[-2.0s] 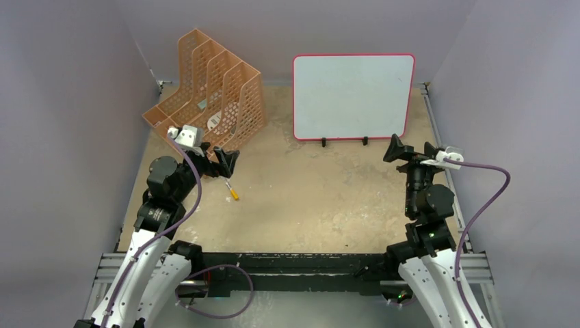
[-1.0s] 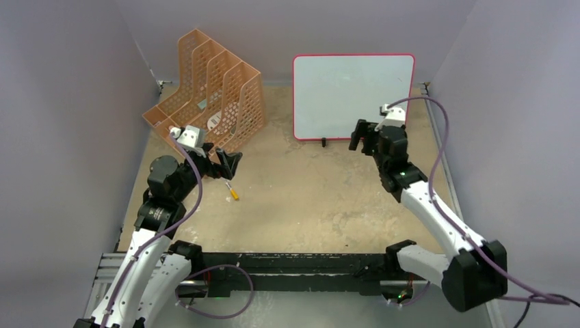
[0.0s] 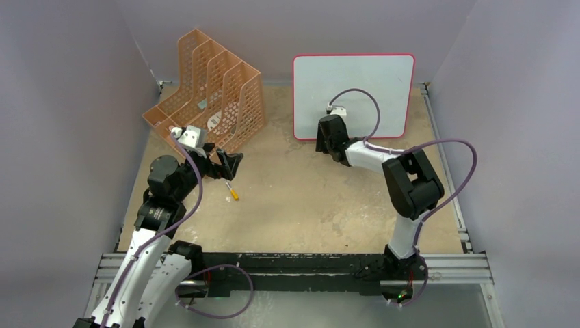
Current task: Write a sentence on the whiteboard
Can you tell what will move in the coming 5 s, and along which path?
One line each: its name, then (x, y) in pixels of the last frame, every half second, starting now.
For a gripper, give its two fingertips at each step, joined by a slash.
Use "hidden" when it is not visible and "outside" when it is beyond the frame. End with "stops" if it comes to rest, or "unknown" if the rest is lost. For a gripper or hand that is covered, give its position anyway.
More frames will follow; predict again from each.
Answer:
red-framed whiteboard: (353, 97) (353, 97) (339, 112) (326, 127) (312, 142) (310, 150) stops
robot's left gripper: (215, 143)/(242, 153) (216, 143)/(242, 153) (216, 143)/(242, 153) (215, 143)/(241, 153) (212, 143)/(239, 151) (208, 143)/(236, 149) (201, 148)/(230, 146) (198, 173)/(221, 160) (215, 187)/(227, 180) (222, 187)/(229, 183) (226, 185)/(228, 184)
robot's right gripper: (320, 143)/(332, 144) (322, 142)/(327, 142) (320, 145)/(323, 145) (306, 173)/(308, 172) (291, 197)/(293, 197) (291, 208)/(293, 207) (284, 201)/(300, 198) (295, 186)/(322, 183) (305, 173)/(333, 169) (306, 169)/(335, 164) (306, 168)/(335, 162)

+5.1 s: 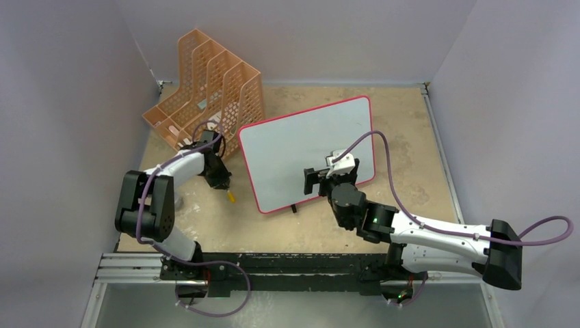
white marker: (226, 186) (219, 171) (217, 149) (239, 152) (264, 151) (286, 148) (292, 149) (294, 152) (296, 155) (294, 158) (295, 162)
yellow marker cap: (231, 197) (222, 185) (216, 169) (246, 150) hidden hidden hidden hidden hidden hidden hidden
robot's left gripper: (225, 187)/(227, 186) (216, 168)/(218, 168) (218, 154)/(220, 155) (237, 157)/(239, 159) (259, 153)/(260, 156) (274, 158)/(275, 160) (275, 154)/(275, 157) (277, 156)/(277, 159) (278, 159)/(279, 161) (279, 159)/(279, 162) (277, 154)/(279, 170)
robot's right gripper: (305, 169)/(334, 162) (294, 169)/(322, 157) (281, 171)/(307, 156) (278, 165)/(301, 153) (272, 154)/(290, 143) (272, 154)/(282, 148) (276, 156)/(280, 153) (278, 157)/(280, 155) (279, 159)/(282, 157) (281, 159)/(282, 158) (295, 158)/(297, 157)

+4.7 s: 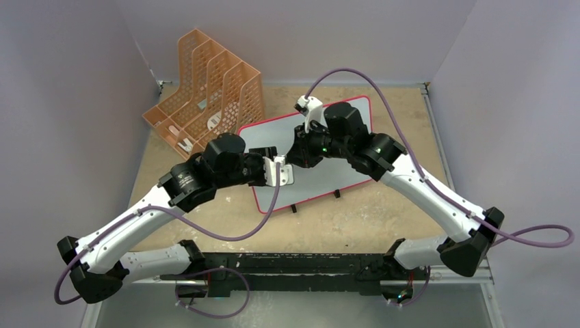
white marker: (292, 160) (298, 163) (304, 166) (303, 164) (302, 162) (302, 159) (307, 153) (311, 148) (334, 132) (358, 126) (363, 127)
yellow marker cap: hidden hidden hidden hidden hidden (278, 156) (269, 149) (260, 141) hidden hidden hidden
robot's left gripper: (278, 155)/(280, 169) (277, 156)/(279, 171) (286, 160)/(287, 169) (284, 159)/(286, 167) (284, 151)/(286, 155) (284, 148)/(285, 151) (285, 144)/(286, 147) (259, 132)/(260, 134) (278, 158)/(278, 161) (302, 201)/(302, 204) (307, 225)/(308, 228)
robot's right gripper: (286, 157)/(287, 156) (296, 163)/(298, 162) (298, 168)/(300, 166) (297, 166)/(298, 165) (296, 161)/(297, 160) (297, 158)/(298, 157) (300, 155)/(302, 154) (314, 150)/(316, 150) (332, 131)/(334, 130) (362, 126)/(364, 126) (364, 131)/(366, 131)

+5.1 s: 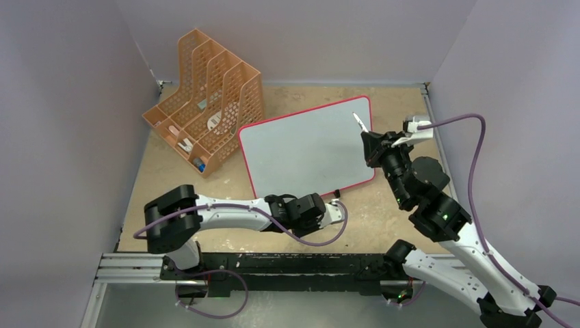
white marker: (363, 128) (363, 128) (363, 128) (363, 126) (359, 121) (343, 127) (327, 133) (305, 143) (289, 157) (279, 166) (273, 164)
robot's left gripper: (308, 227)/(308, 230) (312, 228)/(313, 233) (311, 225)/(314, 235) (305, 176)/(317, 194) (267, 129)/(288, 144) (224, 109)/(246, 117) (236, 130)/(245, 134) (246, 133)/(247, 135) (250, 142)/(250, 142) (250, 143)/(250, 144) (254, 145)/(255, 145)
robot's right gripper: (364, 131)/(367, 131) (364, 132)/(367, 131) (364, 132)/(366, 131) (364, 130)/(366, 129) (360, 122)/(362, 121) (343, 127)/(346, 126) (328, 132)/(330, 131) (303, 145)/(305, 144) (289, 159)/(291, 157) (276, 169)/(278, 168) (271, 164)/(273, 163)

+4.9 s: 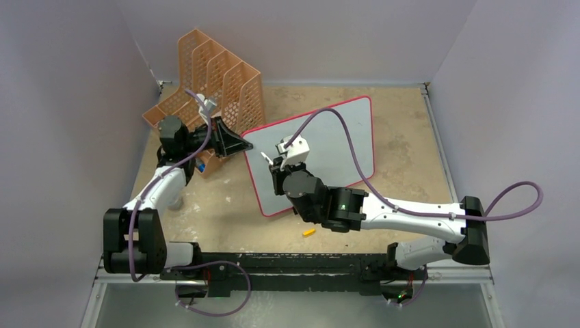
robot's right gripper: (271, 165)/(273, 164) (275, 165)/(277, 164) (275, 167)/(277, 166) (271, 169)/(274, 168) (271, 172)/(273, 171) (270, 173)/(273, 172) (273, 173)/(275, 172) (278, 173)/(280, 172) (281, 171)/(283, 171) (275, 166)/(277, 165) (270, 174)/(272, 173)

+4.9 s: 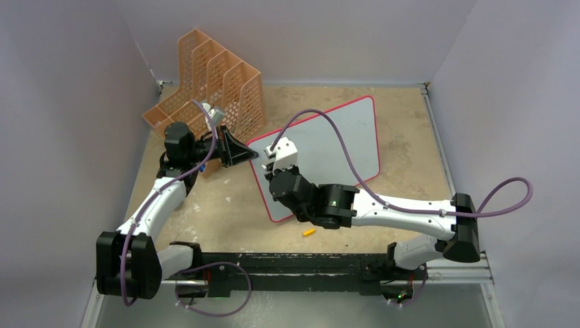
robot's right gripper: (270, 174)/(272, 173) (271, 172)/(273, 171) (270, 173)/(273, 172) (274, 181)/(276, 180) (276, 186)/(279, 185) (276, 179)/(278, 178) (271, 178)/(274, 177) (272, 179)/(274, 178) (273, 179)/(275, 178) (273, 184)/(276, 183) (276, 188)/(279, 187)

